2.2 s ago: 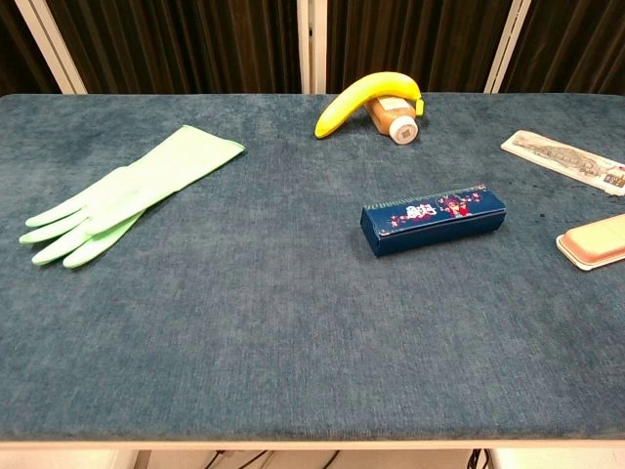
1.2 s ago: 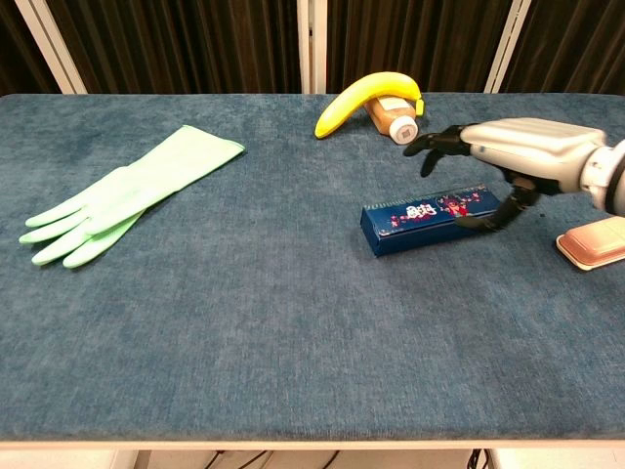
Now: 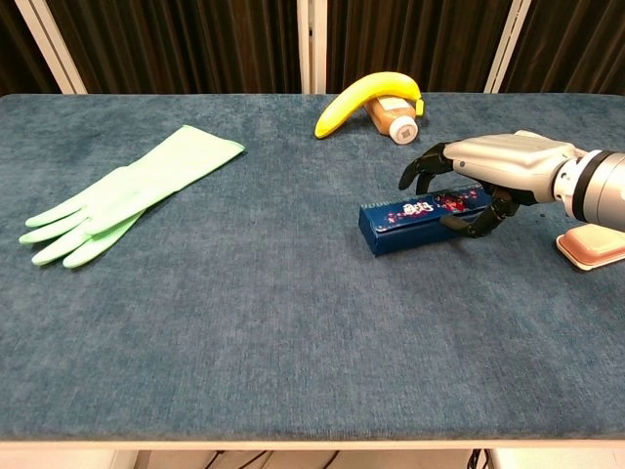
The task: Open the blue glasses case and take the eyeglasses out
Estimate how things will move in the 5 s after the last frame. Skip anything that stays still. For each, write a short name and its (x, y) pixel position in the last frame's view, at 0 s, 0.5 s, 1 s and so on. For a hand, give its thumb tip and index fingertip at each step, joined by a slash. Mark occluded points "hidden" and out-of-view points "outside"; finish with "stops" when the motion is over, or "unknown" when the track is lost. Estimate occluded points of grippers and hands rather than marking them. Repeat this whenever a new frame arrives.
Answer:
blue glasses case: (431, 219) (428, 221) (419, 212) (410, 212) (359, 219) (330, 224) (352, 230) (402, 247) (409, 260) (376, 239) (379, 242)
wire-rimmed eyeglasses: hidden hidden (436, 224) (425, 225) (358, 232) (317, 236) (333, 234) (370, 230) (383, 233) (349, 217) (356, 217)
five-fingered robot hand: (440, 220)/(420, 194) (429, 195)/(394, 184) (425, 180)/(388, 115) (482, 202)/(429, 122) (402, 250)/(327, 159) (305, 243)/(253, 192) (292, 201)/(278, 203) (382, 190)/(361, 179) (401, 222)/(354, 159) (350, 200)/(324, 159) (373, 198)/(364, 179)

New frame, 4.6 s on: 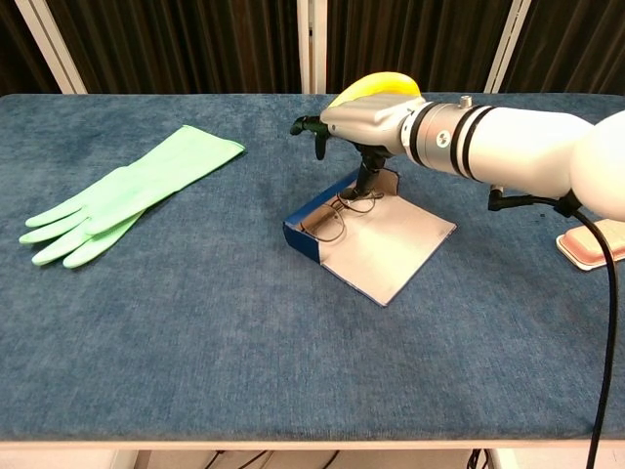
blue glasses case: (367, 234) (382, 244) (387, 248) (391, 251) (394, 251) (395, 236) (378, 204) (373, 186) (367, 196) stops
wire-rimmed eyeglasses: (341, 213) (359, 218) (367, 219) (373, 220) (375, 220) (374, 208) (361, 183) (394, 222) (401, 232) stops
five-fingered robot hand: (341, 195)/(319, 159) (381, 198)/(375, 184) (381, 204)/(369, 185) (382, 209)/(362, 190) (381, 203)/(364, 194) (379, 190)/(364, 182) (364, 159)/(351, 149) (365, 139)/(353, 126) (362, 167)/(345, 111) (405, 227)/(391, 216) (402, 224)/(399, 224)

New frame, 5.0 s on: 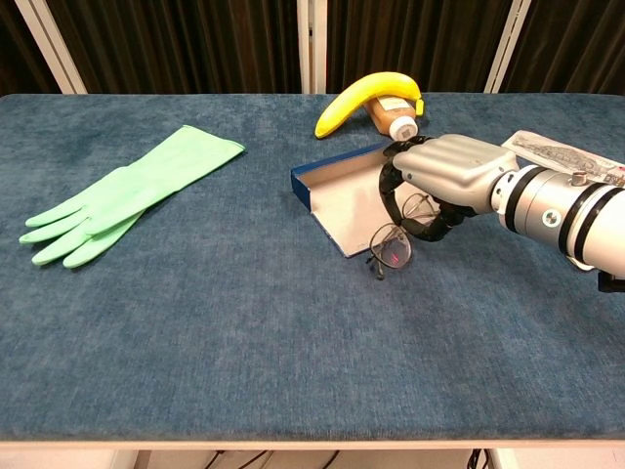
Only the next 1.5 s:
wire-rimmed eyeglasses: (403, 234) (339, 273) (324, 288) (312, 301)
five-fingered robot hand: (402, 224)/(399, 224) (333, 257)/(328, 257) outside outside

